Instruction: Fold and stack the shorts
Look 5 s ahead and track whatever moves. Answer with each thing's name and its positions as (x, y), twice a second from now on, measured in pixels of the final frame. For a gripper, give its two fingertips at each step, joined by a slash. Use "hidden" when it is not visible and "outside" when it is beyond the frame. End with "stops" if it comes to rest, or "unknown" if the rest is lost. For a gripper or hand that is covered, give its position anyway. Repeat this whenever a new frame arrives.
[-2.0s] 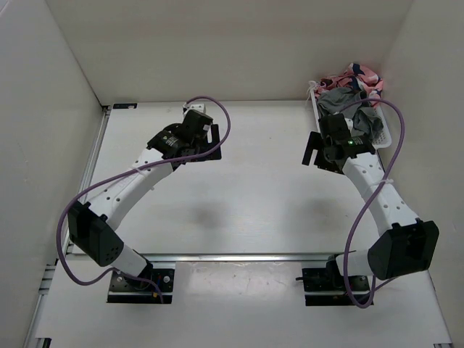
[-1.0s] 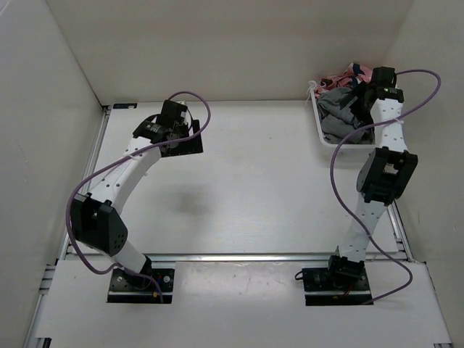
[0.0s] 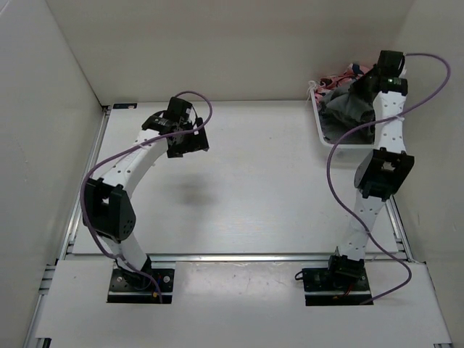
grey shorts: (350, 110) (294, 91) (233, 182) (231, 185) (231, 185) (228, 180) (216, 153) (206, 130) (211, 129) (209, 145) (219, 170)
robot's left gripper: (183, 155)/(206, 149) (156, 143)/(176, 130) (150, 144)/(168, 130) (156, 192)/(173, 177) (167, 192)/(173, 187) (170, 169)/(170, 169) (167, 151)/(167, 151) (133, 81)/(133, 81) (135, 96)/(135, 96) (93, 78)/(93, 78) (130, 84)/(130, 84)
robot's right gripper: (351, 89)/(351, 89) (308, 33)/(308, 33) (275, 120)/(285, 121) (296, 164)/(303, 166) (280, 165)/(293, 170) (257, 148)/(273, 151) (264, 143)/(264, 143) (264, 78)/(264, 78) (280, 100)/(280, 100) (321, 96)/(321, 96) (295, 112)/(295, 112)

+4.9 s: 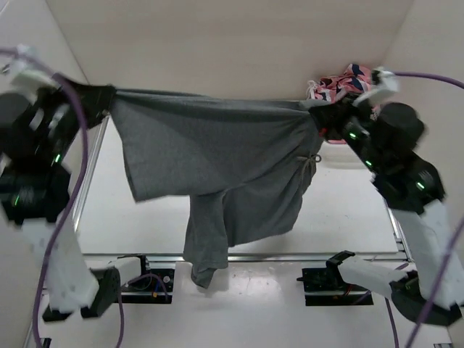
grey shorts: (216, 164) (225, 185) stops
robot's left gripper: (111, 84)/(111, 84) (142, 125)/(158, 112) (161, 132)/(161, 132) (192, 215)/(199, 214) (188, 225)/(200, 222) (182, 220)/(197, 217) (186, 218)/(190, 217) (190, 218)/(191, 218) (185, 211)/(185, 211) (181, 199)/(181, 199) (180, 198)/(180, 198)
robot's right gripper: (312, 107)/(312, 107) (269, 117)/(290, 120) (287, 159)/(297, 161) (290, 188)/(303, 194) (289, 187)/(302, 193) (289, 187)/(303, 193) (289, 187)/(304, 194) (282, 196)/(298, 203) (288, 200)/(288, 200) (293, 199)/(293, 199) (294, 199)/(294, 199)

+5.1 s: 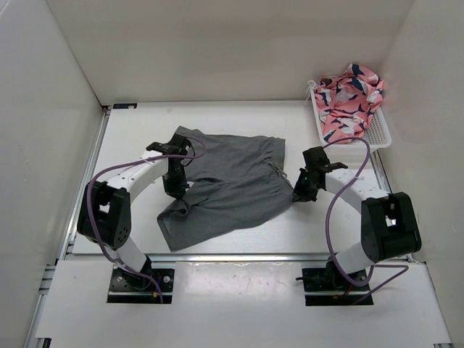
grey shorts: (224, 183) (221, 183) (220, 183) (221, 182) (224, 171) (223, 151) (215, 152) stops
robot's left gripper: (179, 198)/(179, 198) (158, 185)/(173, 180) (155, 176)/(157, 174) (166, 211)/(183, 201) (185, 186)/(185, 186) (182, 153)/(182, 153) (160, 169)/(168, 166) (147, 197)/(163, 186) (159, 194)/(159, 194) (160, 183)/(160, 183) (160, 181)/(160, 181)
robot's right gripper: (294, 199)/(294, 199) (294, 199)/(296, 200) (294, 193)/(305, 198) (287, 193)/(299, 201) (286, 190)/(286, 190) (283, 165)/(285, 166) (275, 167)/(289, 175) (278, 182)/(294, 190) (269, 181)/(282, 191) (274, 170)/(274, 170) (276, 167)/(289, 175)

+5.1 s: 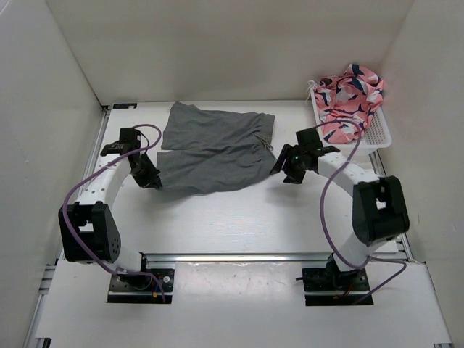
grey shorts: (214, 150) (213, 149) (221, 145) (231, 162) (230, 163) (230, 162) (234, 165) (232, 161) (234, 154) stops
robot's left gripper: (160, 185)/(160, 185) (161, 183)/(161, 183) (160, 171)/(160, 171) (172, 192)/(172, 192) (174, 193)/(174, 193) (172, 192)/(172, 192) (164, 192)/(164, 192) (169, 145)/(169, 145) (173, 118)/(190, 106) (169, 165)/(188, 155) (184, 172)/(192, 167)
robot's right gripper: (271, 173)/(283, 180) (268, 169)/(268, 169) (284, 151)/(284, 151) (283, 180)/(290, 182) (283, 203)/(293, 209) (284, 196)/(284, 196) (294, 200)/(294, 200) (301, 175)/(301, 175) (285, 126)/(297, 132) (287, 167)/(305, 177) (283, 165)/(297, 174)

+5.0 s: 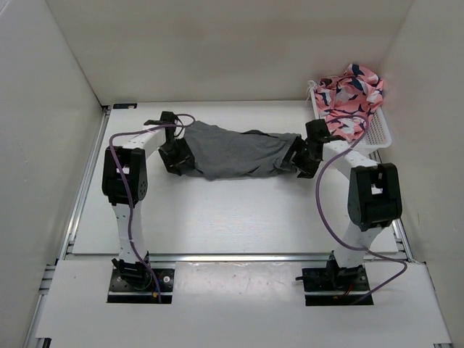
grey shorts: (235, 153) (236, 151) (227, 177) (221, 182) stops
robot's left gripper: (182, 174)/(194, 167) (184, 167)/(185, 167) (167, 188)/(169, 188) (154, 167)/(171, 156) (158, 165)/(174, 155) (158, 162)/(174, 153) (159, 162)/(175, 153) (159, 163)/(175, 154) stops
robot's right gripper: (283, 165)/(298, 175) (290, 171)/(290, 171) (291, 194)/(291, 194) (284, 178)/(295, 182) (284, 168)/(284, 168) (284, 153)/(290, 155) (281, 166)/(283, 167) (280, 163)/(281, 163) (275, 174)/(284, 177) (280, 177)/(280, 177) (281, 154)/(281, 154)

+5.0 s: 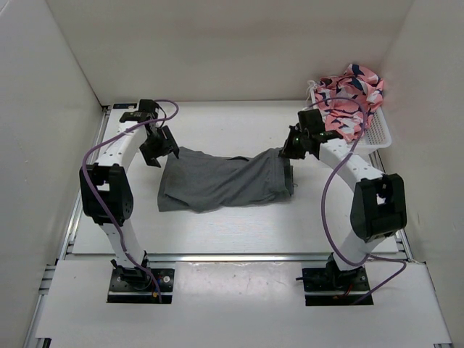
grey shorts: (223, 180) (225, 178) (225, 178) (230, 178) (234, 179) (236, 180) (235, 179) (242, 180) (238, 181) (221, 183) (214, 186)
robot's left gripper: (161, 166)/(177, 157) (171, 173)/(188, 166) (183, 168)/(184, 167) (184, 165)/(184, 165) (165, 156)/(184, 149) (160, 164)/(180, 156) (163, 166)/(183, 158) (162, 188)/(178, 180) (175, 189)/(190, 183) (178, 189)/(191, 182) (181, 187)/(194, 180)
robot's right gripper: (281, 154)/(281, 154) (288, 160)/(292, 162) (278, 155)/(279, 155) (289, 182)/(289, 182) (289, 158)/(311, 167) (296, 179)/(314, 192) (297, 183)/(298, 183) (307, 186)/(308, 186) (291, 165)/(292, 165) (233, 160)/(234, 160) (212, 167)/(212, 166)

